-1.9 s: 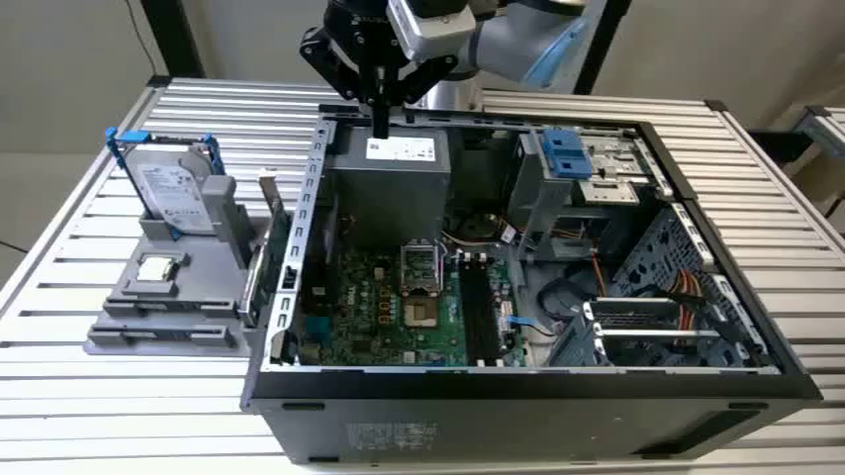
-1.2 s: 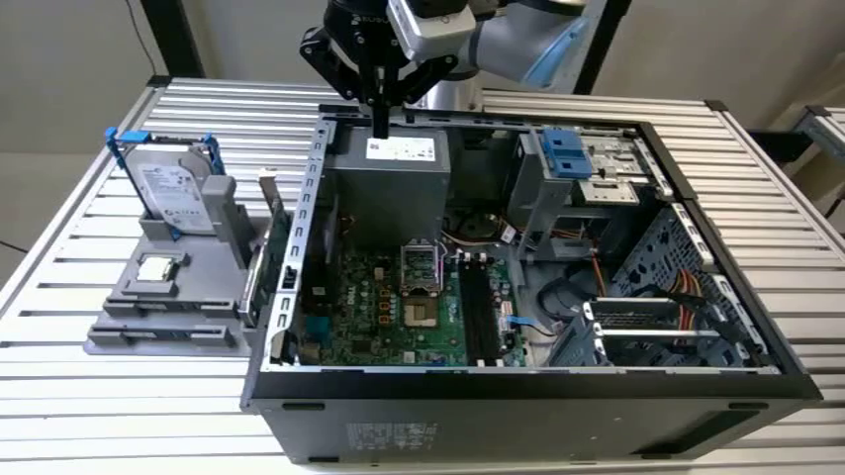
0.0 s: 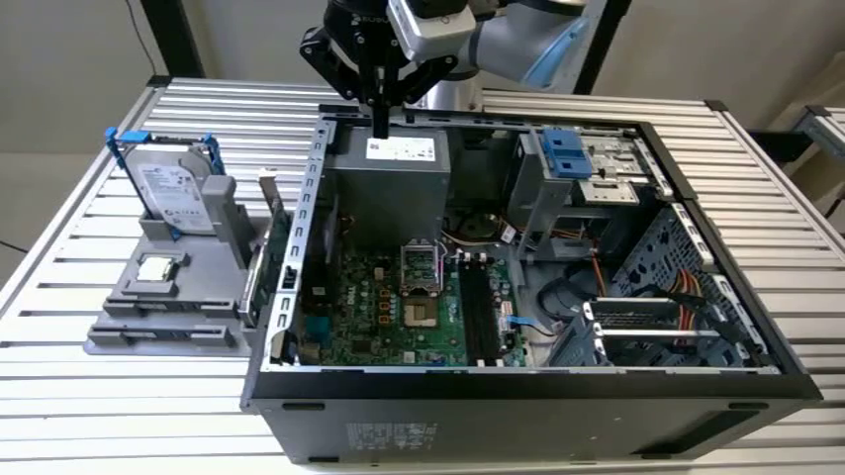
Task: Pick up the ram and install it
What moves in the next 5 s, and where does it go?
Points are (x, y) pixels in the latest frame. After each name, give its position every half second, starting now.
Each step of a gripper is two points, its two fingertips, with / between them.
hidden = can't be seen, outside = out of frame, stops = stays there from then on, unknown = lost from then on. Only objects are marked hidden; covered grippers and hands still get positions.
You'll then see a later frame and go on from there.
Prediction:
gripper: (383, 133)/(383, 133) (383, 133)/(383, 133) (383, 133)/(383, 133) (382, 132)/(382, 132) (380, 133)/(380, 133) (378, 133)/(378, 133) (375, 133)/(375, 133) (371, 133)/(371, 133) (368, 133)/(368, 133) stops

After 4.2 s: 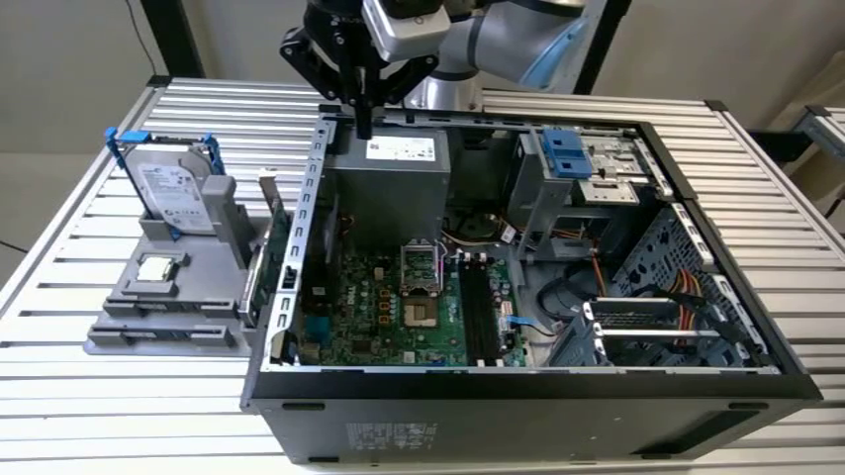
gripper: (367, 133)/(367, 133) (364, 133)/(364, 133) (361, 133)/(361, 133) (356, 133)/(356, 133) (351, 133)/(351, 133) (347, 133)/(347, 133) (344, 133)/(344, 133) (339, 132)/(339, 132) (336, 132)/(336, 132) (331, 132)/(331, 132) (328, 132)/(328, 132)

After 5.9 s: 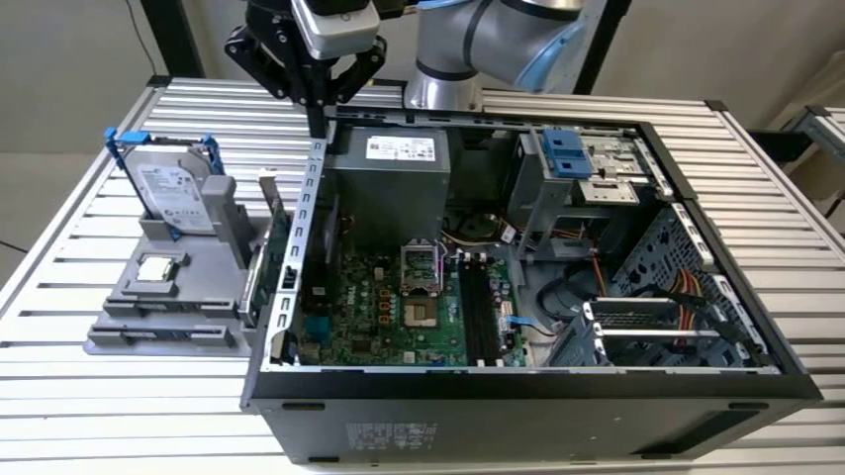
gripper: (322, 132)/(322, 132) (320, 132)/(320, 132) (317, 132)/(317, 132) (314, 132)/(314, 132) (311, 132)/(311, 132) (309, 132)/(309, 132) (307, 132)/(307, 132) (304, 132)/(304, 132) (302, 133)/(302, 133) (298, 133)/(298, 133) (295, 133)/(295, 133)

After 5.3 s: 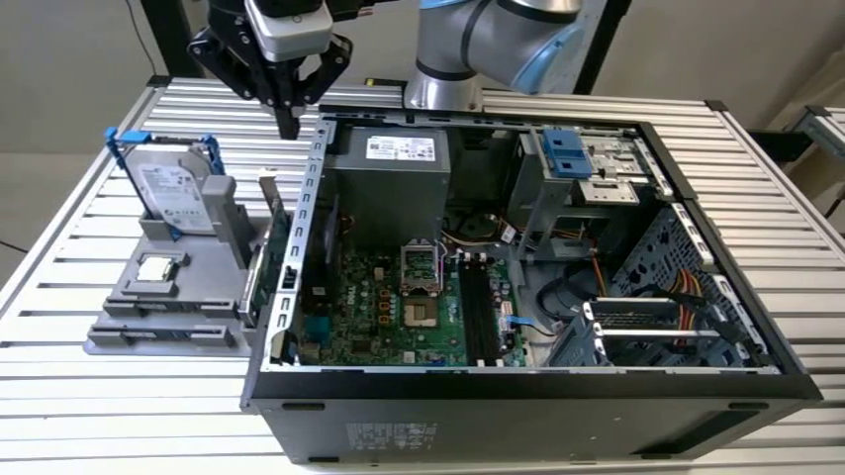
gripper: (293, 133)/(293, 133) (289, 133)/(289, 133) (286, 133)/(286, 133) (283, 133)/(283, 133) (279, 133)/(279, 133) (276, 133)/(276, 133) (273, 133)/(273, 133) (269, 133)/(269, 133) (266, 133)/(266, 133) stops

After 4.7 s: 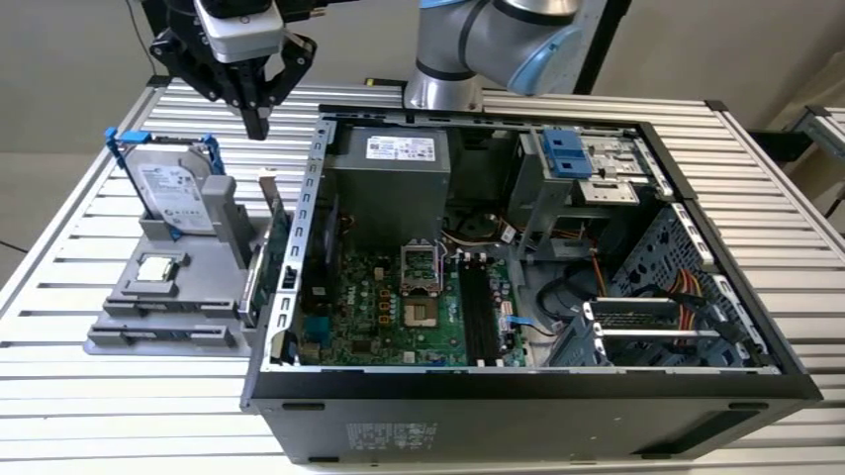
gripper: (262, 133)/(262, 133) (258, 133)/(258, 133) (254, 133)/(254, 133) (249, 133)/(249, 133) (243, 133)/(243, 133) (237, 133)/(237, 133) (231, 133)/(231, 133) (226, 133)/(226, 133) (222, 133)/(222, 133) (217, 133)/(217, 133) (211, 133)/(211, 133)

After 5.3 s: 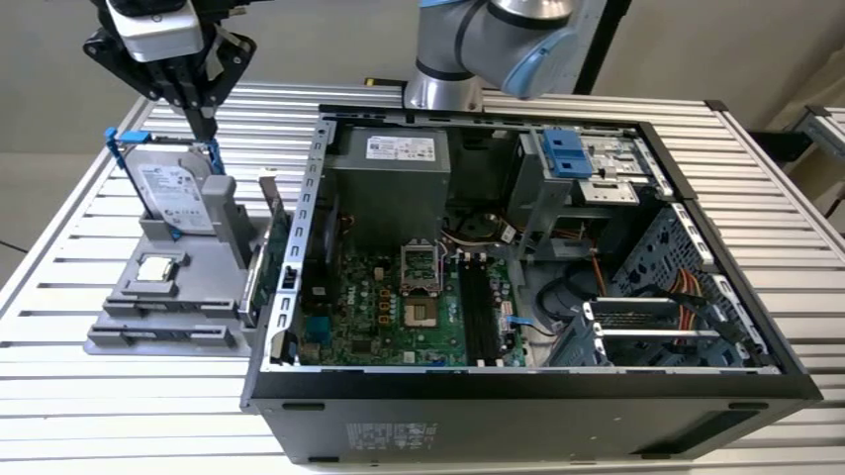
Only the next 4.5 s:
gripper: (207, 133)/(207, 133) (203, 133)/(203, 133) (195, 133)/(195, 133) (189, 133)/(189, 133) (183, 133)/(183, 133) (177, 132)/(177, 132) (171, 132)/(171, 132) (165, 132)/(165, 132) (158, 132)/(158, 132) (152, 132)/(152, 132)

